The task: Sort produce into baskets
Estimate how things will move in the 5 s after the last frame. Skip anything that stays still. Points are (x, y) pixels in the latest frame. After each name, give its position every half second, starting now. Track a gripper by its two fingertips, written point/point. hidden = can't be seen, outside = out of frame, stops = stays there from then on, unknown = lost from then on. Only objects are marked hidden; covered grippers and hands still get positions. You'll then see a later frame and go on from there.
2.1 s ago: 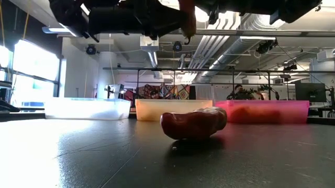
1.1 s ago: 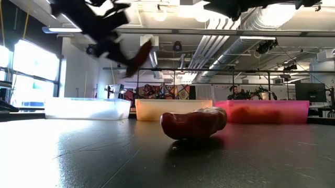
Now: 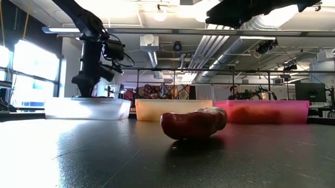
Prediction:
flat reddish-brown toy food: (94, 103) (92, 115) stops
glossy dark red toy food: (194, 124) (194, 124) (194, 124) (194, 124) (186, 122) (163, 78) (161, 65) (161, 60) (156, 62) (130, 75) (110, 89)
left gripper: (88, 103)/(85, 102) (91, 103)/(89, 100) (105, 88)/(101, 87) (120, 74)/(113, 73) (126, 63)/(117, 63) (128, 60)/(117, 61) (141, 58)/(129, 61) (144, 56)/(136, 59) (139, 57)/(135, 60) (121, 71)/(118, 73) (108, 85)/(105, 87)
right gripper: (206, 13)/(205, 21) (213, 28)/(206, 36) (217, 66)/(202, 66) (221, 104)/(198, 97) (216, 128)/(195, 114) (189, 92)/(186, 84) (182, 78)/(181, 70) (179, 72)/(179, 65) (180, 70)/(180, 64) (184, 64)/(184, 60) (189, 60)/(187, 56)

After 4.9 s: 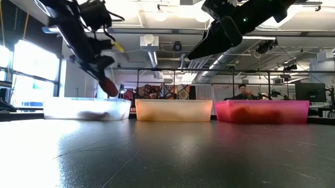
glossy dark red toy food: (108, 86) (115, 106) (118, 112) stops
left gripper: (106, 83)/(103, 85) (115, 101)/(109, 102) (121, 93)/(115, 93) (134, 68)/(130, 71) (131, 53)/(129, 57) (130, 52)/(129, 55) (126, 48)/(125, 50) (114, 45)/(113, 47) (103, 40)/(102, 43) (95, 39)/(94, 41) (91, 42)/(90, 45)
right gripper: (188, 59)/(187, 56) (189, 60)/(187, 57) (190, 61)/(188, 57) (194, 66)/(191, 64) (218, 60)/(216, 58) (242, 61)/(239, 59) (253, 59)/(251, 56) (258, 54)/(257, 51) (259, 53)/(257, 51) (257, 56)/(255, 54) (255, 60)/(254, 57)

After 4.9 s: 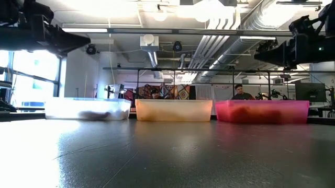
left gripper: (91, 40)/(90, 42) (92, 48)/(91, 51) (93, 56)/(92, 59) stops

